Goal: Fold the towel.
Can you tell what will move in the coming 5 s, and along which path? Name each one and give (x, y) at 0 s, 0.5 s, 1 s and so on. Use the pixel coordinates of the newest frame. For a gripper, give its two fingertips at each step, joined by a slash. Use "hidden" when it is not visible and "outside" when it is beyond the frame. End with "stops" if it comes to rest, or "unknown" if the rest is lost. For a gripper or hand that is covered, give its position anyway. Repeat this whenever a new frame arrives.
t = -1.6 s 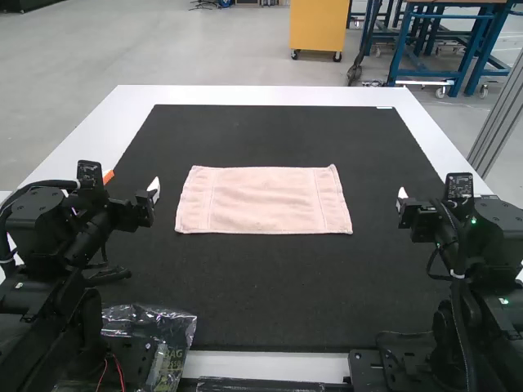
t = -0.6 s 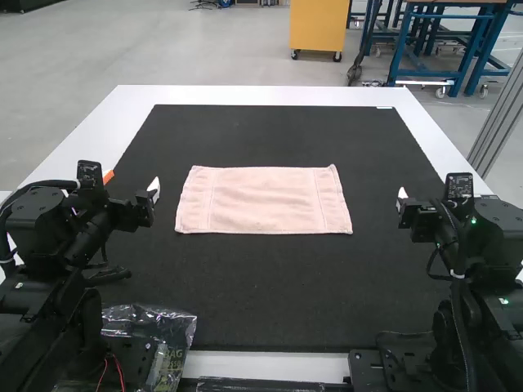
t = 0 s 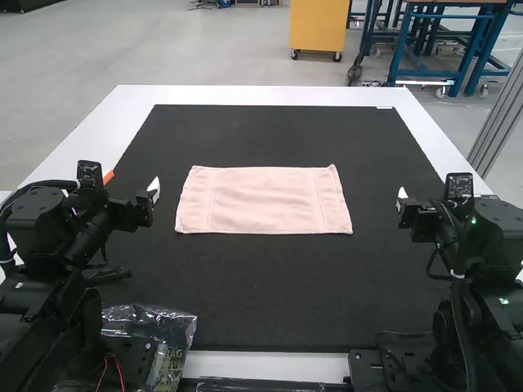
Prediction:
robot's left gripper: (114, 177)/(157, 180) (114, 177)/(157, 180) (114, 177)/(157, 180) (114, 177)/(157, 180) (114, 177)/(157, 180) (100, 156)/(147, 164) (65, 58)/(121, 61) (121, 136)/(161, 136) (152, 184)/(184, 183) (161, 180)/(191, 179) (166, 180)/(194, 180)
robot's right gripper: (404, 189)/(451, 185) (404, 189)/(451, 185) (404, 189)/(451, 185) (401, 190)/(448, 184) (401, 190)/(448, 184) (415, 166)/(468, 159) (439, 71)/(506, 55) (374, 144)/(411, 139) (353, 171)/(385, 169) (331, 188)/(359, 185) (322, 183)/(348, 180)

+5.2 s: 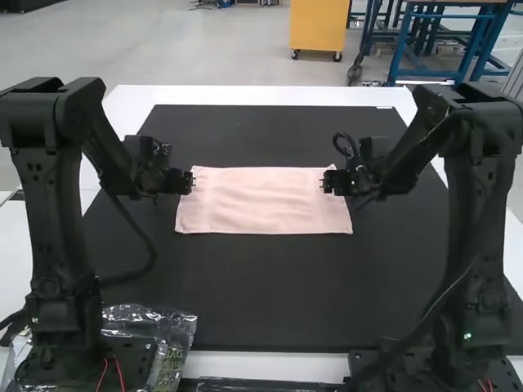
pink towel: (264, 201) (263, 200) (263, 196) (263, 194) (263, 199) (264, 206) (264, 209) (267, 210) (276, 209) (285, 208) (287, 206)
robot's left gripper: (167, 179)/(195, 180) (180, 182)/(190, 183) (189, 177)/(189, 177) (186, 162)/(186, 162) (181, 179)/(181, 179) (178, 190)/(178, 190) (177, 204)/(177, 204) (146, 197)/(177, 200) (134, 191)/(166, 191) (133, 187)/(165, 187) (133, 185)/(165, 186)
robot's right gripper: (320, 181)/(345, 177) (328, 178)/(336, 176) (342, 171)/(342, 171) (345, 160)/(345, 160) (348, 164)/(348, 164) (352, 182)/(352, 182) (353, 207)/(353, 207) (341, 204)/(369, 201) (327, 204)/(353, 200) (339, 203)/(339, 203) (378, 175)/(378, 175)

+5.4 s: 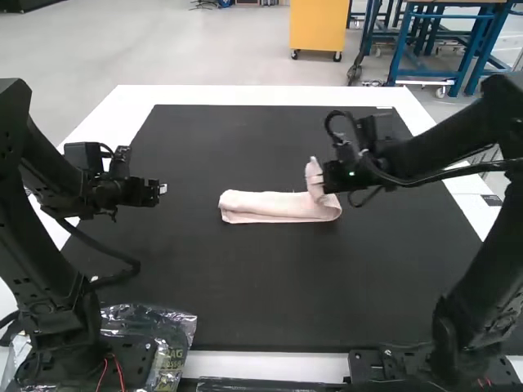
pink towel: (284, 203) (270, 204) (262, 204) stops
robot's left gripper: (133, 186)/(165, 186) (134, 191)/(166, 192) (136, 191)/(167, 193) (137, 192)/(168, 193) (137, 197)/(168, 199) (137, 195)/(169, 197) (137, 192)/(168, 193) (138, 192)/(169, 193) (138, 189)/(169, 188) (160, 130)/(190, 128) (132, 43)/(171, 42)
robot's right gripper: (313, 176)/(313, 176) (265, 187)/(265, 187) (240, 192)/(240, 192) (215, 181)/(230, 177) (243, 146)/(243, 146) (248, 183)/(248, 183) (244, 188)/(244, 188) (241, 196)/(241, 196) (240, 197)/(240, 197) (266, 121)/(268, 121) outside

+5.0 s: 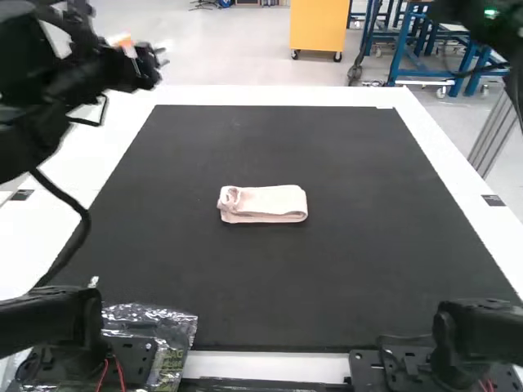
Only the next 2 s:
robot's left gripper: (132, 43)/(171, 42) (54, 27)/(108, 30) (55, 77)/(113, 84) (97, 157)/(144, 161) (99, 178)/(144, 177)
robot's right gripper: outside outside (471, 84)/outside (424, 179)/(474, 181) (415, 188)/(464, 187)

